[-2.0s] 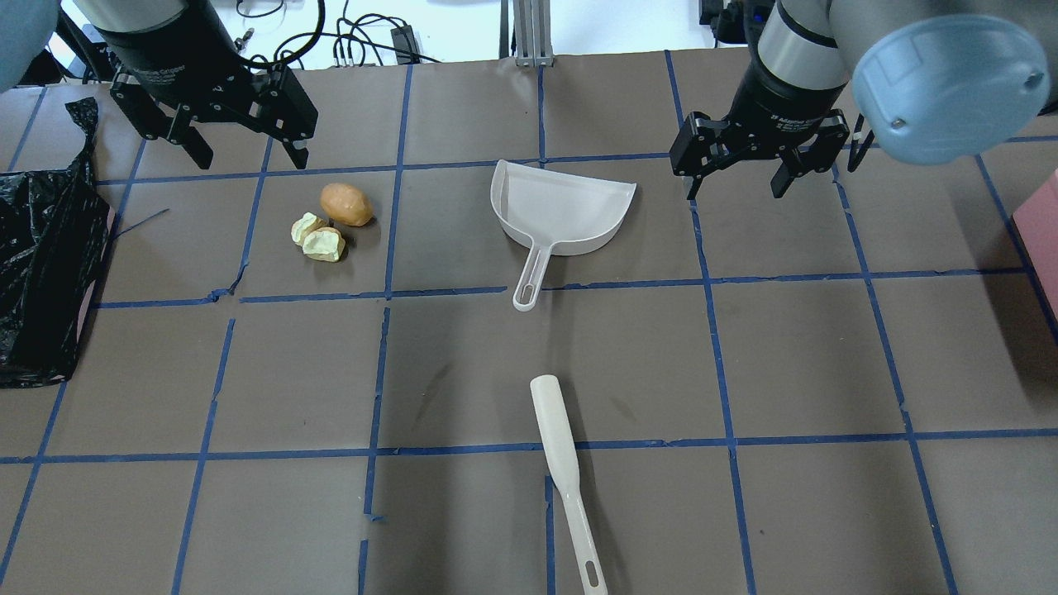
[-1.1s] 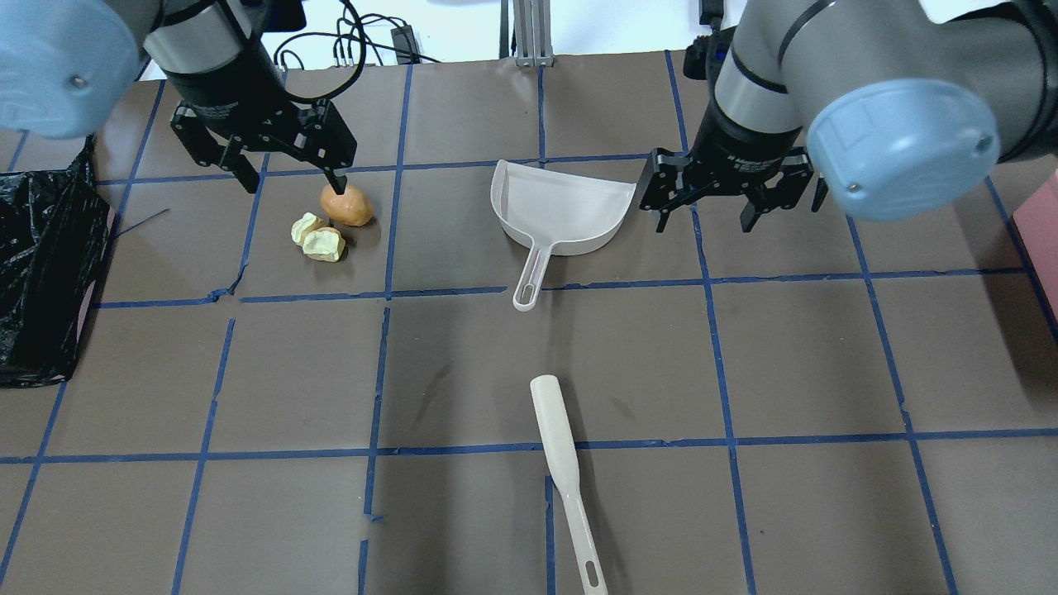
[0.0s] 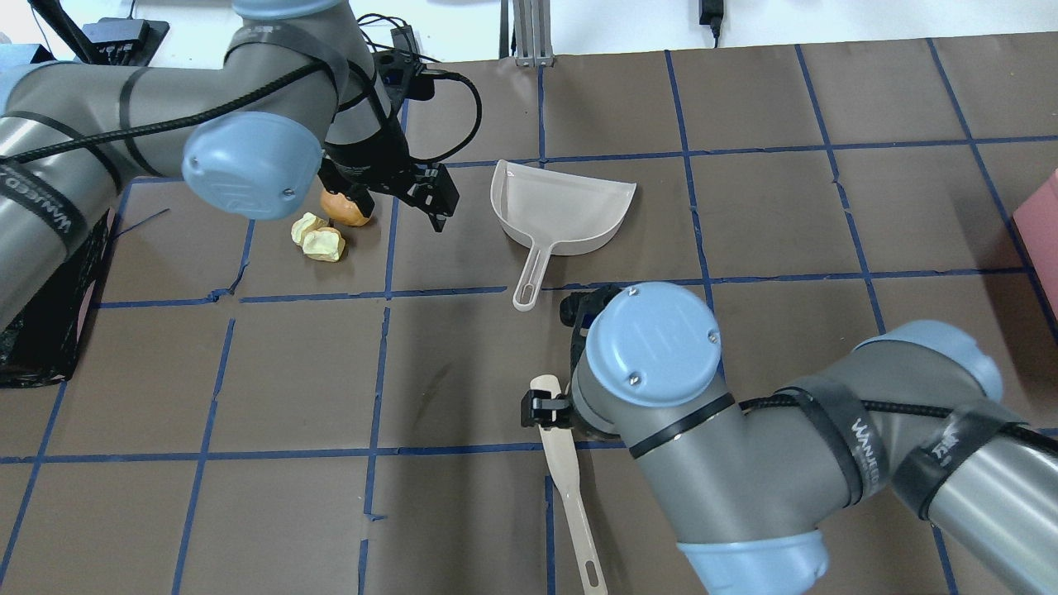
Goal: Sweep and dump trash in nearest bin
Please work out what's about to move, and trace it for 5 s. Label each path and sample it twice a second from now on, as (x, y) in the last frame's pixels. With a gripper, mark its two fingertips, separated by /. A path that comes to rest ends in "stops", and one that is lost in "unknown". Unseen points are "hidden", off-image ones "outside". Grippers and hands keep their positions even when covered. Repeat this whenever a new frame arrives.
white plastic dustpan: (559, 217) (559, 217) (559, 217) (559, 217) (559, 217) (559, 217) (561, 214) (539, 182) (479, 154) (404, 134) (345, 138)
white hand brush: (565, 478) (565, 478) (565, 478) (565, 478) (565, 478) (565, 478) (565, 478) (565, 478) (564, 478) (562, 477) (541, 451)
robot's left gripper: (376, 214)/(442, 226) (461, 225)/(521, 237) (506, 258)/(566, 271) (508, 278)/(567, 293) (507, 288)/(562, 302) (513, 294)/(557, 303) (525, 295)/(546, 299) (511, 267)/(532, 270) (421, 222)/(442, 226) (321, 207)/(341, 216) (246, 206)/(264, 217)
robot's right gripper: (551, 420)/(627, 422) (540, 470)/(613, 468) (539, 502)/(612, 498) (536, 529)/(609, 523) (544, 539)/(616, 531) (546, 541)/(614, 532) (540, 537)/(607, 528) (543, 546)/(612, 536) (548, 544)/(602, 536) (560, 539)/(584, 536) (541, 514)/(561, 511)

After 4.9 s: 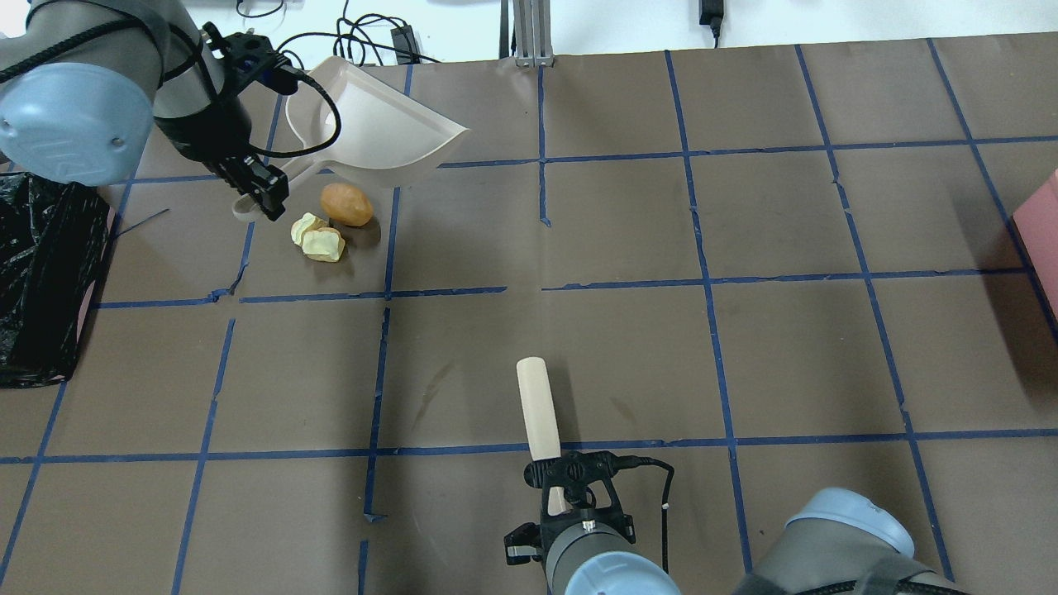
white plastic dustpan: (362, 131) (277, 167) (188, 210) (179, 225) (190, 238) (204, 239) (205, 238) (217, 244) (225, 242) stops
white hand brush: (549, 463) (511, 405) (466, 320) (435, 206) (418, 169) (399, 168) (379, 183) (346, 213) (316, 251) (286, 273) (251, 291)
brown potato-like lump: (346, 203) (346, 203) (346, 203) (346, 203) (346, 203) (346, 203) (346, 203) hidden (309, 175) stops
pale yellow food chunk: (307, 228) (307, 228) (307, 228) (307, 228) (307, 228) (307, 228) (307, 228) (306, 228) hidden hidden (284, 212)
robot's left gripper: (262, 206)/(281, 217) (153, 230)/(166, 245) (48, 268)/(56, 283) (38, 277)/(44, 292) (54, 268)/(55, 285) (82, 257)/(81, 275) (81, 258)/(82, 275) (94, 269)/(96, 286) (105, 267)/(107, 284) stops
robot's right gripper: (549, 524)/(569, 521) (508, 463)/(529, 460) (459, 358)/(478, 356) (434, 269)/(453, 268) (420, 226)/(437, 226) (408, 227)/(425, 227) (392, 242)/(409, 242) (361, 258)/(377, 258) (313, 286)/(330, 286) (275, 305)/(293, 307) (235, 329)/(253, 332)

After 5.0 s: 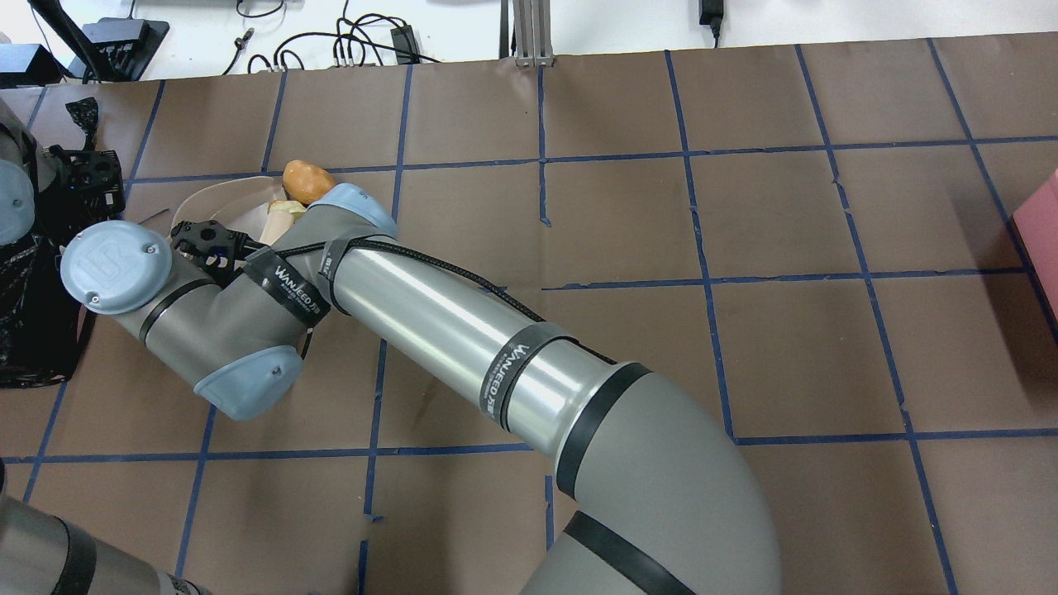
white plastic dustpan: (228, 241) (228, 241) (228, 241) (233, 238) (239, 236) (240, 236) (240, 236) (241, 236) (247, 234) (253, 233) (259, 233)
white hand brush: (248, 293) (234, 283) (284, 216) (359, 141) (359, 168) (345, 191) (330, 214) (308, 238) (258, 263) (235, 274) (264, 242)
brown potato-like lump: (309, 182) (308, 180) hidden (312, 180) (312, 180) hidden hidden hidden (243, 195) (245, 198) hidden
robot's left gripper: (106, 264)/(109, 281) (107, 264)/(109, 281) (108, 264)/(110, 281) (112, 266)/(115, 282) (118, 267)/(122, 282) (119, 267)/(123, 282) (119, 267)/(123, 282) (118, 267)/(122, 282) (121, 267)/(125, 282) (132, 269)/(136, 284) (135, 270)/(139, 286)
robot's right gripper: (231, 331)/(249, 335) (212, 338)/(232, 342) (275, 277)/(295, 277) (365, 205)/(383, 203) (376, 215)/(392, 213) (342, 231)/(358, 229) (339, 242)/(355, 238) (298, 266)/(315, 263) (251, 300)/(269, 297) (221, 320)/(239, 317) (256, 276)/(274, 272)

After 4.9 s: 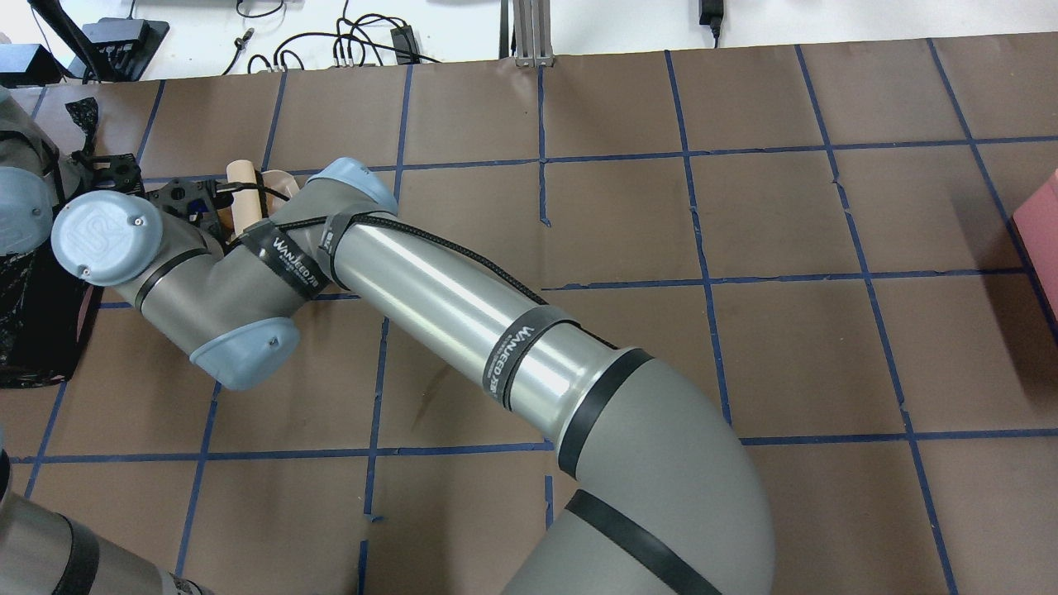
white plastic dustpan: (258, 233) (262, 233) (261, 229) (207, 203) (153, 177) (86, 166) (13, 195) hidden hidden hidden hidden
white hand brush: (253, 255) (321, 185) (427, 105) (481, 167) (536, 229) (553, 312) (540, 381) (542, 390) (544, 399) (546, 409) (549, 422)
brown potato-like lump: hidden hidden (247, 198) (189, 177) (131, 156) (50, 153) hidden hidden hidden hidden hidden
pale yellow food chunk: hidden hidden (253, 239) (202, 217) (151, 196) (81, 191) (3, 223) hidden hidden hidden hidden
bread piece with orange crust: hidden hidden (293, 250) (245, 222) (197, 193) (131, 183) (45, 213) hidden hidden hidden hidden
robot's left gripper: (135, 270)/(138, 286) (140, 269)/(144, 285) (150, 271)/(154, 286) (133, 258)/(139, 272) (67, 240)/(78, 254) outside outside outside outside outside outside
robot's right gripper: (248, 288)/(266, 284) (314, 216)/(332, 212) (445, 171)/(462, 169) (534, 175)/(552, 173) (561, 276)/(582, 276) (548, 378)/(570, 377) (541, 441)/(562, 439) (548, 464)/(568, 462) (545, 459)/(565, 458) (543, 452)/(563, 451) (537, 473)/(557, 471)

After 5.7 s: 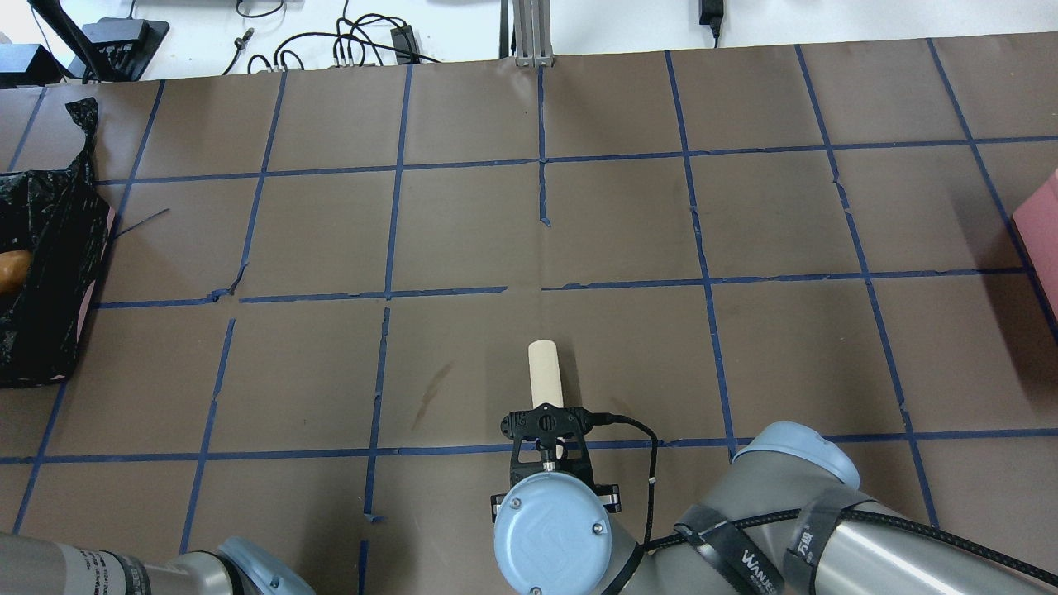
white plastic dustpan: hidden hidden hidden hidden hidden hidden hidden hidden (12, 206) (98, 154) (226, 139)
robot's left gripper: outside outside outside outside outside outside outside outside outside outside (93, 193)/(106, 210)
robot's right gripper: (547, 497)/(567, 496) (542, 501)/(562, 499) (538, 500)/(558, 499) (541, 501)/(560, 500) (541, 503)/(561, 501) (542, 503)/(561, 502) (529, 499)/(575, 496) (514, 451)/(586, 447) (543, 368)/(622, 363) (652, 262)/(741, 262) (759, 169)/(858, 176)

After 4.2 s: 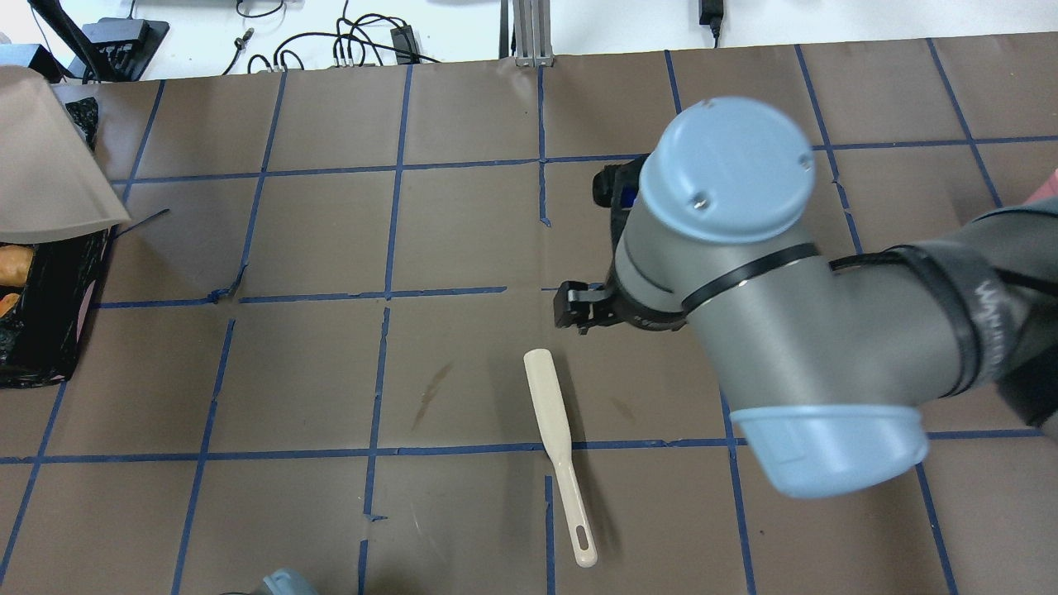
white plastic dustpan: (25, 160) (157, 148) (272, 127) (366, 115) (460, 130) (522, 158) (555, 180) (554, 186) (553, 192) stops
robot's left gripper: outside outside/(9, 214) (157, 188)/(173, 202) (291, 189)/(311, 197) (412, 199)/(433, 203) (488, 232)/(508, 233) (527, 254)/(548, 255) (529, 264)/(550, 265) (528, 268)/(557, 269) (446, 238)/(503, 237) (295, 220)/(369, 218)
robot's right gripper: (584, 325)/(668, 322) (717, 212)/(812, 214) (763, 148)/(861, 156) (770, 166)/(867, 172) (761, 227)/(857, 236) (766, 245)/(861, 252) (770, 247)/(865, 252) (763, 230)/(856, 236) (736, 203)/(826, 207) (715, 193)/(802, 197) (711, 188)/(797, 194)

